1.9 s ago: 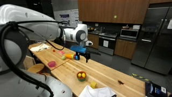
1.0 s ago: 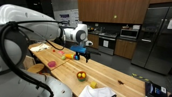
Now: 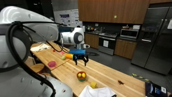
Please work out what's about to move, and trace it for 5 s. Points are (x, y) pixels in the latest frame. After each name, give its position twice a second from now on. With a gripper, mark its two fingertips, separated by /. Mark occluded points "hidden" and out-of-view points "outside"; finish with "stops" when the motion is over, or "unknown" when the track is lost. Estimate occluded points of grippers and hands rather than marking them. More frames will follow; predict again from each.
gripper: (85, 66)/(77, 65) (85, 66)/(77, 66) (85, 68)/(77, 67) (88, 74)/(80, 72) (96, 77)/(88, 74) (100, 80)/(92, 76) (97, 84)/(89, 80) (97, 85)/(90, 82) (97, 86)/(90, 83) (98, 86)/(91, 83) (98, 84)/(92, 81)

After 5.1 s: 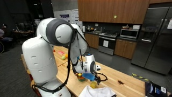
yellow block: (94, 85) (94, 85) (94, 85) (92, 82) (90, 75) (90, 72) (90, 68) (91, 67) (91, 68) (91, 69) (89, 70)
gripper: (98, 84)/(92, 81) (99, 86)/(92, 83) (97, 87)/(93, 85) (94, 82)/(90, 80) (92, 74)/(88, 73) (92, 72)/(88, 71) (93, 68)/(89, 67) (94, 67)/(89, 67) (93, 68)/(89, 67) (94, 68)/(90, 68) (92, 69)/(88, 69)

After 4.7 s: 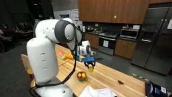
yellow block: (91, 70) (88, 70) (92, 71) (97, 71) (101, 72) (104, 75) (106, 77) (106, 81) (106, 83) (106, 81) (105, 78)
gripper: (93, 69)/(89, 69) (91, 70)/(87, 70) (92, 70)/(89, 70) (97, 70)/(94, 69) (103, 73)/(100, 71) (105, 76)/(103, 73) (108, 79)/(105, 75) (108, 83)/(105, 79) (109, 86)/(106, 82) (108, 82)/(105, 79) (107, 78)/(103, 75)

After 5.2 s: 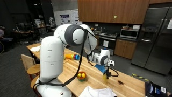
yellow block: (105, 77) (107, 80) (107, 81) (108, 82) stops
gripper: (108, 78)/(104, 76) (110, 81)/(106, 78) (110, 84)/(107, 81) (110, 84)/(107, 81) (112, 83)/(107, 79) (112, 78)/(106, 76) (109, 78)/(101, 76) (107, 78)/(100, 76) (110, 84)/(105, 79) (111, 86)/(106, 80) (111, 86)/(106, 80)

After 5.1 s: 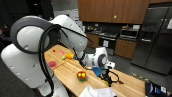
gripper: (110, 86)/(105, 80) (105, 89)/(102, 82) (112, 93)/(110, 84) outside/(105, 90) outside/(105, 96) outside/(107, 95) (108, 95)/(102, 88) outside/(102, 92) (107, 96)/(102, 89) (103, 90)/(97, 83) (101, 96)/(96, 88)

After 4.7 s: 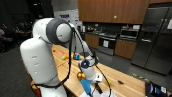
gripper: (101, 93)/(95, 86) (101, 96)/(96, 88) (101, 96)/(96, 88) (105, 96)/(97, 90) outside/(99, 96) outside outside outside outside/(110, 95) outside/(107, 91) outside

